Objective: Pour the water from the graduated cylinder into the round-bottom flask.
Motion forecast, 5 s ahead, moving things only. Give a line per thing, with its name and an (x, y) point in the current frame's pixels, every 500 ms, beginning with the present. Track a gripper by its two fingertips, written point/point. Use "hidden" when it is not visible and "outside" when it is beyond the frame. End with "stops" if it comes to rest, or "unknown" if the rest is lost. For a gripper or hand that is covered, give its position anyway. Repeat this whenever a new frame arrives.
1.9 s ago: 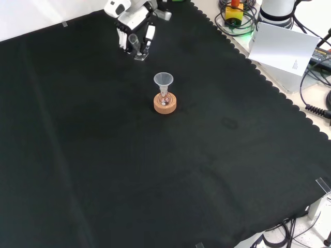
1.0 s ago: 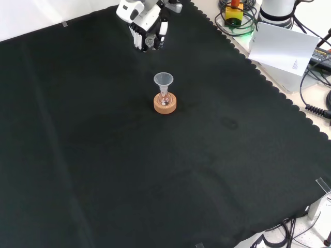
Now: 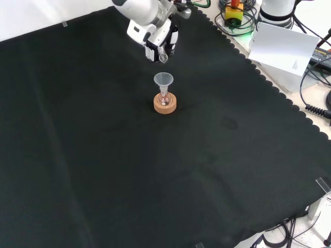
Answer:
clear graduated cylinder: (161, 50) (162, 53) (162, 53) (163, 54) (162, 53) (162, 52) (162, 51) (163, 52) (163, 53) (164, 54) (165, 56)

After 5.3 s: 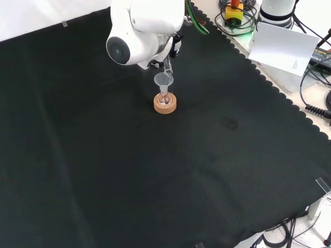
clear graduated cylinder: (166, 57) (165, 57) (165, 56) (165, 58) (164, 58) (164, 57) (163, 56) (163, 56) (163, 54) (160, 51) (157, 50)
robot gripper: (160, 65)/(172, 58) (159, 64)/(171, 57) (159, 64)/(171, 57) (159, 65)/(171, 58) (158, 64)/(170, 57) (157, 63)/(169, 56) (157, 63)/(169, 56) (157, 63)/(169, 56) (157, 61)/(169, 55) (154, 60)/(167, 54) (152, 59)/(164, 53)

